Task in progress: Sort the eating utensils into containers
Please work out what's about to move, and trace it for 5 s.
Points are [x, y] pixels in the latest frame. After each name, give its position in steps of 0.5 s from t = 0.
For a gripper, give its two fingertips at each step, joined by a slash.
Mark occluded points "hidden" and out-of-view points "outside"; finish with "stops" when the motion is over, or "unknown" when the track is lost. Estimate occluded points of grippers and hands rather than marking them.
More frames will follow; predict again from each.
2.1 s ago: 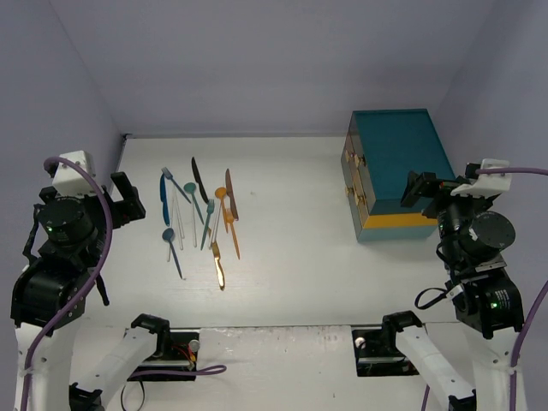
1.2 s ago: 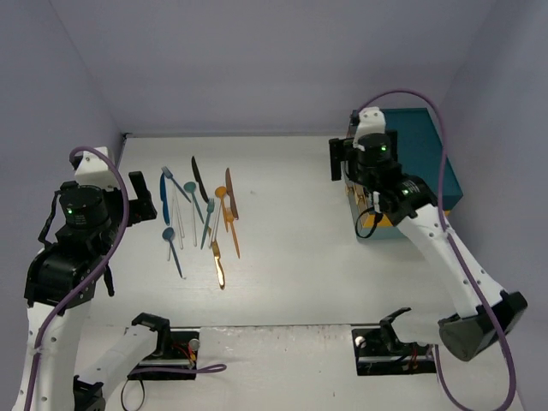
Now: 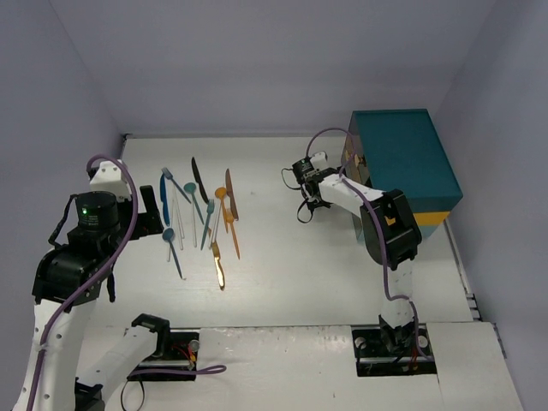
large clear drawer: [372, 194] [372, 194] [370, 194] [342, 195] [339, 196] [339, 196] [338, 196] [334, 196] stops
robot's left gripper: [119, 215]/[158, 211] [121, 215]/[160, 211] [122, 215]/[161, 211] [121, 216]/[160, 211] [121, 216]/[160, 212] [124, 215]/[162, 212] [127, 218]/[165, 214] [131, 220]/[169, 216] [138, 222]/[174, 218] [165, 238]/[198, 230] [198, 258]/[221, 252]
robot's right gripper: [323, 204]/[349, 196] [323, 196]/[350, 189] [322, 198]/[348, 190] [286, 202]/[312, 193] [280, 193]/[308, 184] [290, 189]/[319, 182] [285, 197]/[313, 192] [281, 196]/[309, 192] [277, 194]/[305, 190] [281, 172]/[312, 168] [329, 168]/[365, 169]

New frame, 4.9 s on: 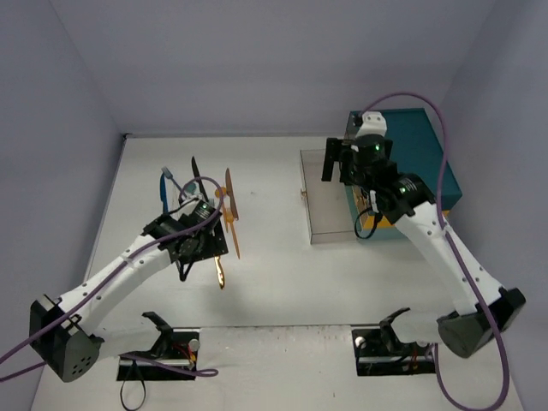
gold knife: [217, 259] [217, 259] [217, 259] [217, 259] [223, 267] [223, 271] [267, 200] [304, 197] [323, 200] stops
robot's left gripper: [196, 257]/[221, 251] [206, 265]/[221, 260] [209, 263]/[221, 260] [215, 261]/[219, 260] [222, 271]/[225, 270] [222, 273]/[226, 271] [274, 198]/[278, 197] [318, 189]/[322, 188] [315, 198]/[326, 196] [263, 171]/[276, 168] [231, 203]/[241, 202]
robot's right gripper: [326, 166]/[363, 166] [346, 179]/[384, 180] [344, 186]/[382, 186] [344, 187]/[382, 186] [344, 187]/[381, 186] [343, 187]/[381, 187] [347, 186]/[385, 187] [366, 187]/[404, 193] [367, 194]/[404, 200] [362, 193]/[400, 197] [356, 194]/[394, 196]

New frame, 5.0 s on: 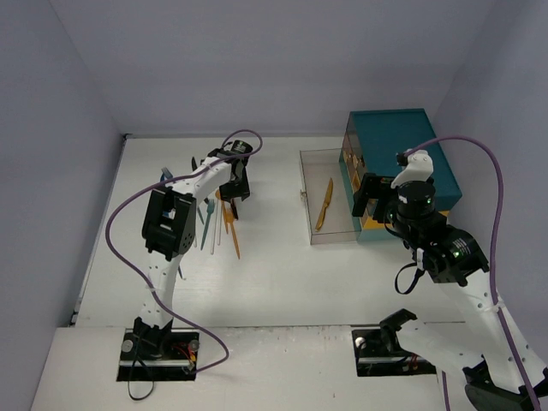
copper knife: [231, 194] [231, 194] [233, 194] [239, 191] [266, 194] [307, 200] [331, 206] stops
robot's left gripper: [231, 202]/[242, 200] [230, 203]/[239, 202] [230, 200]/[238, 199] [238, 195]/[241, 195] [284, 192]/[288, 192] [325, 189]/[328, 188] [321, 206]/[329, 205] [297, 182]/[317, 181] [199, 179]/[216, 175] [199, 188]/[211, 186] [198, 192]/[208, 190]
robot's right gripper: [356, 194]/[394, 196] [356, 194]/[394, 196] [357, 194]/[395, 196] [357, 195]/[395, 196] [359, 195]/[397, 196] [362, 196]/[401, 198] [366, 198]/[405, 200] [366, 198]/[406, 199] [359, 197]/[398, 197] [355, 197]/[393, 196] [353, 197]/[391, 196]

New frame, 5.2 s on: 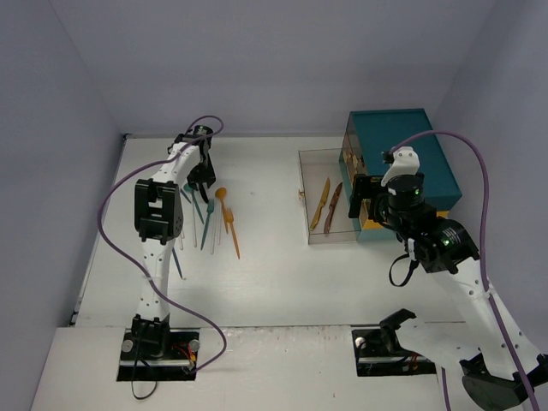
black knife: [199, 180] [200, 179] [202, 176] [221, 175] [288, 182] [325, 194] [328, 203] stops
robot's left gripper: [199, 191]/[208, 189] [197, 187]/[205, 185] [200, 185]/[203, 184] [214, 166]/[218, 165] [308, 177]/[312, 176] [320, 197]/[326, 195] [300, 192]/[316, 191] [170, 183]/[190, 178] [157, 207]/[170, 205] [161, 208]/[169, 207] [165, 205]/[171, 204]
robot's right gripper: [352, 197]/[390, 196] [352, 197]/[390, 196] [350, 197]/[388, 196] [353, 197]/[391, 196] [359, 197]/[399, 196] [366, 198]/[406, 197] [366, 199]/[406, 198] [356, 199]/[396, 196] [353, 200]/[392, 196] stops

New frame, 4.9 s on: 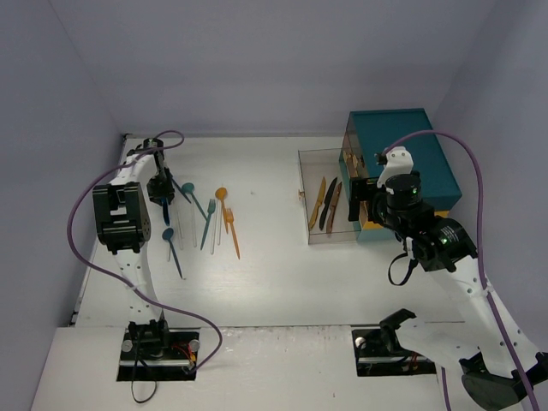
large clear drawer: [329, 196] [329, 196] [329, 196] [329, 196] [329, 196] [329, 196] [329, 196] [329, 196] [329, 196] [330, 196] [346, 195]
gold knife: [318, 203] [318, 203] [318, 203] [318, 203] [318, 203] [318, 203] [318, 203] [317, 203] [317, 203] [318, 203] [337, 203]
black knife: [328, 203] [328, 203] [328, 203] [328, 203] [328, 203] [327, 203] [325, 203] [324, 203] [324, 203] [325, 203] [343, 203]
blue knife: [164, 199] [165, 198] [171, 188] [203, 175] [300, 177] [329, 194] [330, 201] [329, 202] [329, 202] [330, 202] [348, 202]
robot's left gripper: [164, 205]/[171, 204] [166, 203]/[170, 203] [143, 213]/[147, 212] [208, 173]/[211, 171] [313, 177]/[316, 176] [325, 202]/[329, 201] [318, 190]/[336, 187] [215, 175]/[236, 170] [152, 224]/[183, 218] [146, 237]/[177, 232] [144, 236]/[176, 231]
robot's right gripper: [351, 200]/[389, 196] [350, 200]/[388, 196] [348, 201]/[386, 196] [349, 201]/[387, 196] [352, 200]/[390, 195] [355, 200]/[393, 195] [349, 196]/[388, 191] [298, 191]/[331, 184] [268, 202]/[297, 197] [269, 207]/[296, 202] [286, 201]/[314, 199]

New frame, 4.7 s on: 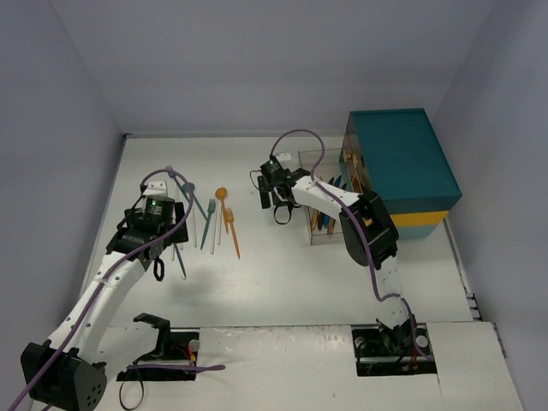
large clear drawer: [330, 196] [359, 194] [369, 194] stops
small clear drawer: [378, 199] [378, 199] [378, 199] [378, 199] [378, 199] [378, 199] [378, 199] [357, 201] [346, 202] [342, 203] [341, 203]
gold knife: [319, 204] [352, 202] hidden hidden hidden hidden hidden hidden hidden hidden hidden
black knife: [326, 204] [358, 202] hidden hidden hidden hidden hidden hidden hidden hidden hidden
blue knife: [331, 202] [362, 201] hidden hidden hidden hidden hidden hidden hidden hidden hidden
robot's right gripper: [272, 204]/[300, 200] [303, 198]/[331, 196] [320, 195]/[348, 193] [318, 195]/[346, 189] [315, 163]/[349, 159] [326, 197]/[358, 193] [327, 200]/[358, 196] [296, 202]/[327, 198] [283, 204]/[314, 200] [283, 205]/[314, 199] [281, 200]/[312, 192]

